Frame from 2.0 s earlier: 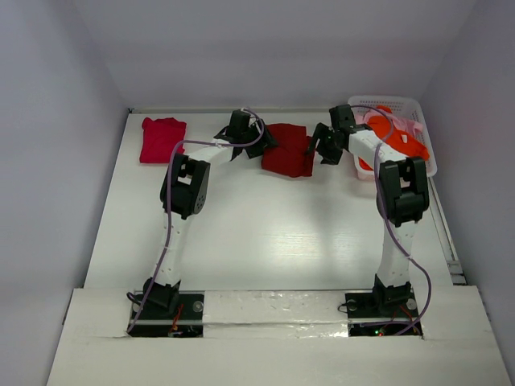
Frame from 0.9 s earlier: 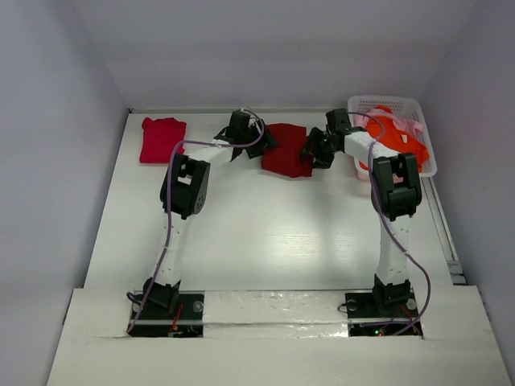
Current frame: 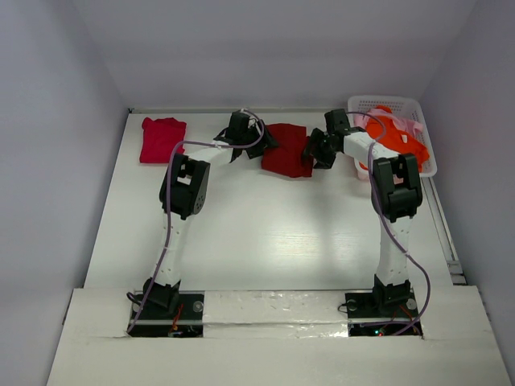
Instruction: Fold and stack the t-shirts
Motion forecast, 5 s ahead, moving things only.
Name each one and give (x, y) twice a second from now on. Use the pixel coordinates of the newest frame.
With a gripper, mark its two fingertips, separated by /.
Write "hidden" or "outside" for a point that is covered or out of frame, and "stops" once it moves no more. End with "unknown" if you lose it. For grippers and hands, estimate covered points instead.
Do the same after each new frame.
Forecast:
dark red folded t-shirt: (287, 150) (289, 154) (296, 162) (301, 171) (304, 181) (303, 189) (302, 193) stops
robot's left gripper: (267, 153)/(278, 146) (266, 159)/(278, 153) (273, 167)/(285, 161) (276, 176)/(289, 171) (280, 186)/(293, 182) (278, 194)/(291, 190) (275, 198)/(288, 194) (275, 198)/(287, 195) (281, 200)/(282, 200) (281, 200)/(283, 200) (278, 199)/(297, 195)
robot's right gripper: (300, 159)/(313, 167) (305, 166)/(318, 174) (309, 160)/(323, 168) (311, 174)/(325, 182) (314, 172)/(328, 180) (320, 193)/(334, 202) (319, 200)/(331, 209) (322, 192)/(335, 201) (323, 194)/(336, 203) (323, 185)/(336, 194) (307, 179)/(321, 187)

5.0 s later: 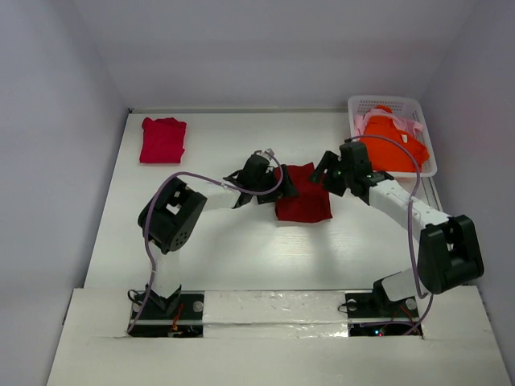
robot's left gripper: (278, 199)/(297, 195) (275, 201)/(295, 196) (269, 201)/(289, 195) (274, 197)/(292, 191) (274, 199)/(289, 192) (280, 199)/(290, 192) (282, 198)/(290, 193) (280, 197)/(293, 190) (284, 195)/(296, 188) (279, 196)/(294, 189) (266, 191)/(283, 184)
robot's right gripper: (307, 179)/(321, 187) (297, 188)/(310, 196) (293, 187)/(304, 194) (293, 186)/(304, 194) (296, 187)/(308, 195) (297, 190)/(309, 198) stops

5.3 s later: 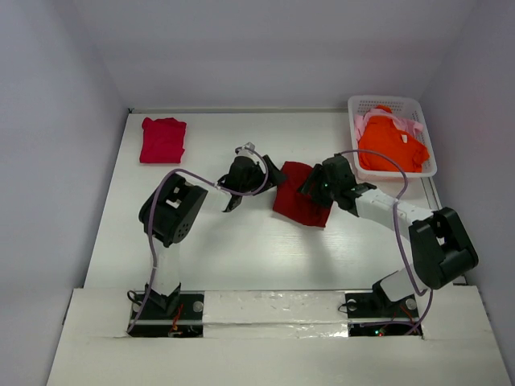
dark red folded t-shirt: (304, 195) (302, 193) (298, 189) (298, 188) (296, 189) (297, 192) (292, 193) (273, 187) (251, 175) (237, 166) (209, 148)
robot's left gripper: (270, 186)/(286, 179) (273, 185)/(287, 179) (278, 187)/(291, 181) (286, 187)/(295, 182) (288, 189)/(290, 188) (290, 192)/(293, 191) (284, 194)/(287, 193) (261, 184)/(264, 182) (241, 175)/(244, 173) (232, 160)/(235, 159) (201, 148)/(204, 146)
robot's right gripper: (298, 190)/(311, 198) (299, 191)/(311, 199) (291, 189)/(302, 197) (291, 189)/(301, 197) (291, 189)/(301, 197) (301, 191)/(313, 199) (323, 185)/(337, 194) (324, 191)/(337, 199) (324, 193)/(337, 202) (321, 197)/(334, 205) (321, 198)/(334, 207)

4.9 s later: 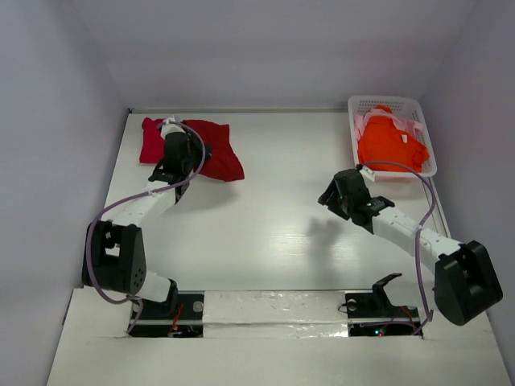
dark red folded t-shirt: (211, 150) (200, 142) (189, 135) (179, 127) (166, 121) (158, 119) (159, 122) (160, 125) (159, 128) (163, 134) (163, 134)
robot's left gripper: (205, 149)/(209, 147) (195, 139)/(198, 137) (188, 133)/(190, 131) (173, 124)/(175, 122) (160, 121)/(161, 119) (149, 113)/(151, 112) (152, 117)/(153, 116) (152, 120)/(153, 118) (151, 124)/(152, 122) (146, 133)/(153, 120) (142, 136)/(151, 121)

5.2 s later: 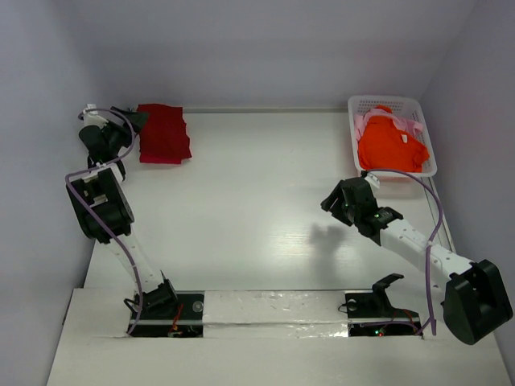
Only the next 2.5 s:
robot's left gripper: (136, 127)/(146, 113) (131, 102)/(144, 92) (193, 125)/(206, 115) (190, 125)/(211, 116) (187, 129)/(210, 121) (186, 130)/(210, 121)
robot's right gripper: (323, 203)/(335, 211) (323, 200)/(336, 209) (339, 166)/(353, 175) (368, 145)/(386, 156) (372, 147)/(400, 162) (381, 151)/(410, 167)

